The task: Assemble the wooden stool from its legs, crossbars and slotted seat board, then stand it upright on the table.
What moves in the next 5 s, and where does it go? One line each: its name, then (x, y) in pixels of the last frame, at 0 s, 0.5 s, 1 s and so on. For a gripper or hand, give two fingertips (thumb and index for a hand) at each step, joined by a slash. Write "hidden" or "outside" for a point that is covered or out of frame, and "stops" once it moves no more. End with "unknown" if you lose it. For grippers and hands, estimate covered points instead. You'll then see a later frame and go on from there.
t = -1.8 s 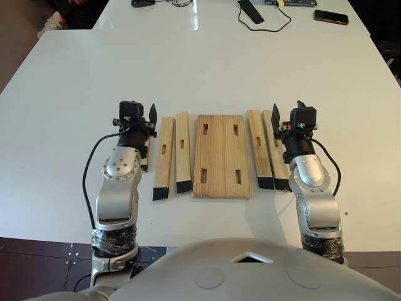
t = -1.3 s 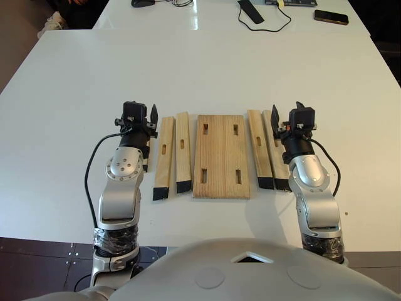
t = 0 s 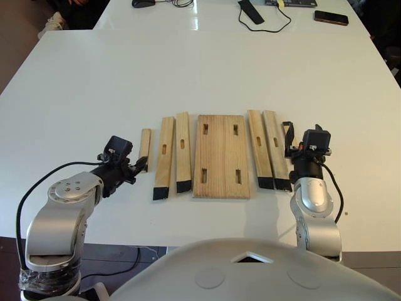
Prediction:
short wooden crossbar: (144, 150) (142, 149) (133, 145) (199, 100) (251, 71) (253, 102) (264, 93) (294, 128) (290, 139) (285, 136) (281, 130)
black smartphone: (331, 17) (331, 17) (331, 17) (331, 17) (331, 17) (331, 17) (331, 17) (331, 17) (331, 17) (328, 21) (325, 26)
left gripper: (126, 149)/(148, 157) (130, 152)/(148, 158) (124, 150)/(135, 154) (177, 115)/(185, 126) (220, 90)/(225, 108) (226, 111)/(229, 129) (207, 112)/(214, 127) (208, 129)/(217, 142) (216, 136)/(224, 151) (222, 142)/(230, 157) (226, 147)/(234, 161)
right gripper: (291, 124)/(316, 124) (290, 124)/(315, 123) (290, 124)/(315, 123) (273, 99)/(288, 85) (257, 85)/(262, 62) (247, 111)/(246, 95) (257, 99)/(260, 85) (290, 134)/(290, 122) (286, 145)/(286, 132) (281, 142)/(281, 130) (277, 136)/(276, 126)
human hand on the left: (88, 2)/(85, 6) (88, 2)/(85, 6) (88, 2)/(85, 7) (86, 2)/(83, 6) (85, 1)/(82, 5) (85, 1)/(82, 4) (85, 1)/(82, 4) (85, 1)/(82, 4) (86, 1)/(83, 5) (88, 6)/(84, 10) (90, 11)/(86, 15)

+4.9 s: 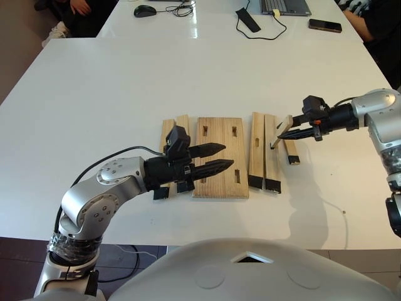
short wooden crossbar: (281, 132) (283, 133) (287, 135) (287, 135) (287, 136) (285, 136) (281, 135) (285, 132) (289, 132) stops
black smartphone: (325, 26) (326, 20) (328, 13) hidden hidden hidden hidden hidden hidden hidden hidden
left gripper: (226, 147)/(234, 161) (224, 144)/(232, 158) (221, 141)/(229, 154) (218, 136)/(227, 149) (216, 133)/(224, 146) (214, 133)/(223, 145) (211, 131)/(220, 142) (205, 133)/(215, 144) stops
right gripper: (278, 137)/(277, 127) (284, 131)/(285, 117) (294, 124)/(296, 107) (279, 75)/(289, 60) (278, 73)/(290, 59) (272, 109)/(282, 95) (263, 186)/(266, 170) (279, 177)/(288, 161) (277, 165)/(293, 153) (272, 161)/(289, 152) (275, 163)/(291, 154)
human hand on the right: outside outside (336, 9)/(330, 19) outside (345, 1)/(347, 8) stops
human hand on the left: (90, 11)/(86, 15) (88, 6)/(84, 10) (86, 1)/(83, 4) (87, 1)/(84, 4) (87, 1)/(83, 4) (86, 1)/(83, 5) (87, 1)/(84, 5) outside outside outside outside

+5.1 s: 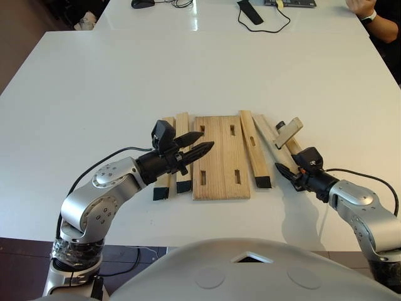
slotted wooden seat board: (220, 157) (218, 158) (217, 159) (217, 159) (217, 159) (217, 159) (217, 159) (216, 159) (217, 154) (220, 148) (220, 147)
wooden leg with black tip: (279, 152) (253, 106) (230, 73) (215, 89) (206, 107) (193, 116) (165, 150) (172, 159) (178, 160) (181, 151) (180, 152)
short wooden crossbar: (288, 133) (300, 89) (309, 54) (297, 65) (279, 87) (253, 101) (217, 151) (217, 159) (221, 164) (224, 154) (224, 156)
left gripper: (204, 133)/(214, 142) (207, 105)/(217, 118) (212, 83)/(221, 101) (222, 93)/(228, 115) (226, 105)/(229, 125) (209, 112)/(213, 132) (180, 145)/(182, 168) (185, 153)/(186, 174) (191, 155)/(191, 175) (179, 143)/(183, 163) (156, 141)/(165, 162)
right gripper: (275, 163)/(291, 155) (259, 139)/(276, 125) (247, 122)/(263, 103) (242, 139)/(253, 115) (238, 154)/(246, 131) (253, 157)/(258, 137) (277, 143)/(287, 128) (275, 142)/(285, 127) (272, 143)/(282, 129) (269, 146)/(280, 133) (272, 148)/(284, 136)
human hand on the right: (346, 1)/(348, 8) (348, 1)/(350, 8) (349, 1)/(352, 8) outside (343, 1)/(345, 3) (345, 1)/(347, 6) (345, 1)/(347, 6) (344, 1)/(346, 6) (341, 1)/(343, 5) (322, 1)/(324, 5) (302, 1)/(301, 4)

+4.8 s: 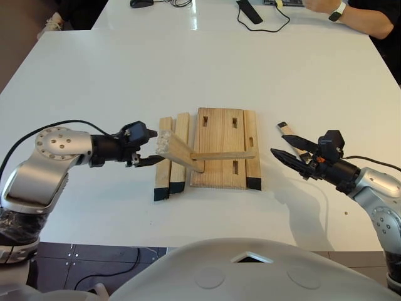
wooden leg with black tip: (164, 157) (164, 157) (158, 150) (151, 142) (151, 142) (152, 139) (162, 96) (192, 20) (237, 17) (264, 39) (271, 48)
black smartphone: hidden (300, 3) (304, 10) (309, 17) (308, 14) (308, 14) (308, 14) (308, 14) (308, 14) hidden hidden
left gripper: (158, 134)/(165, 157) (154, 152)/(165, 170) (146, 139)/(158, 156) (138, 125)/(150, 142) (137, 140)/(152, 157) (139, 144)/(152, 155) (146, 106)/(159, 118) (170, 36)/(187, 56) (205, 32)/(219, 63) (215, 63)/(224, 95) (213, 67)/(221, 99)
right gripper: (271, 149)/(281, 136) (275, 148)/(288, 137) (274, 149)/(287, 138) (273, 150)/(285, 139) (272, 153)/(285, 142) (272, 150)/(285, 138) (284, 121)/(296, 110) (292, 64)/(302, 49) (251, 45)/(255, 20) (238, 60)/(237, 33) (247, 71)/(246, 45)
human hand on the right: (303, 1)/(305, 6) (300, 1)/(295, 2) (302, 6)/(298, 11) (305, 11)/(300, 21) (302, 11)/(297, 20) (302, 11)/(297, 20) (302, 10)/(297, 19) (302, 9)/(297, 18) (303, 8)/(298, 16) outside outside

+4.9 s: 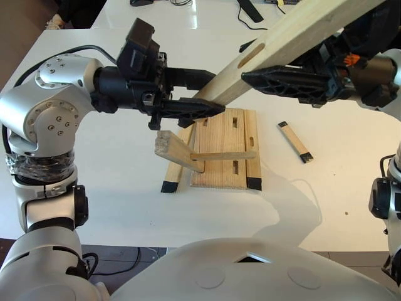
wooden leg with black tip: (266, 52) (287, 58) (286, 144) (274, 150) (278, 152) (275, 160) (272, 149) (269, 138) (267, 139) (266, 139) (263, 139)
wooden leg with black tip: (180, 152) (180, 152) (179, 152) (174, 150) (179, 156) (178, 164) (184, 151) (189, 139) (187, 140) stops
short wooden crossbar: (224, 156) (224, 156) (223, 155) (218, 154) (225, 161) (224, 166) (226, 156) (227, 145) (225, 146) stops
black smartphone: hidden (308, 14) (308, 14) (308, 14) (308, 14) (308, 14) (308, 16) (308, 18) (304, 20) (303, 21) (301, 23)
left gripper: (217, 76)/(226, 108) (192, 61)/(199, 87) (165, 138)/(172, 162) (170, 144)/(177, 170) (179, 147)/(184, 170) (187, 152)/(186, 179) (187, 144)/(190, 168) (186, 135)/(193, 157) (229, 108)/(230, 125) (251, 123)/(252, 129) (251, 139)/(251, 144)
right gripper: (241, 76)/(239, 49) (263, 75)/(266, 53) (264, 159)/(267, 140) (250, 165)/(253, 145) (256, 169)/(256, 149) (252, 177)/(251, 156) (252, 166)/(251, 146) (252, 156)/(251, 137) (250, 156)/(248, 138) stops
human hand on the right: outside outside (301, 10)/(296, 19) (301, 10)/(296, 19) (303, 11)/(298, 19) (301, 11)/(296, 20) (301, 12)/(296, 21) (301, 14)/(296, 23) (297, 16)/(292, 25) (296, 18)/(291, 26) (294, 19)/(289, 28)

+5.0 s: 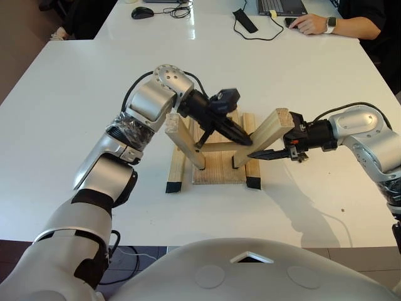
wooden leg with black tip: (180, 153) (180, 153) (182, 152) (182, 152) (181, 153) (179, 154) (180, 153) (180, 153) (175, 157) (170, 155) (170, 154)
wooden leg with black tip: (185, 142) (187, 143) (189, 141) (189, 139) (188, 139) (182, 144) (185, 138) (184, 139) (183, 139) (184, 136) (184, 134)
black smartphone: (301, 23) (306, 19) (308, 22) (306, 24) (306, 24) (302, 23) (306, 21) (309, 14) stops
left gripper: (251, 139)/(251, 144) (152, 112)/(153, 120) (181, 142)/(181, 152) (185, 137)/(187, 149) (186, 138)/(187, 150) (180, 141)/(181, 154) (170, 127)/(174, 142) (179, 143)/(183, 166) (187, 160)/(189, 182) (192, 157)/(195, 179) (192, 156)/(195, 177)
right gripper: (247, 156)/(247, 137) (249, 160)/(249, 141) (251, 158)/(250, 140) (250, 154)/(249, 138) (249, 155)/(248, 138) (245, 161)/(246, 142) (252, 161)/(255, 138) (266, 151)/(275, 131) (280, 88)/(299, 67) (241, 40)/(262, 12) (243, 47)/(262, 14)

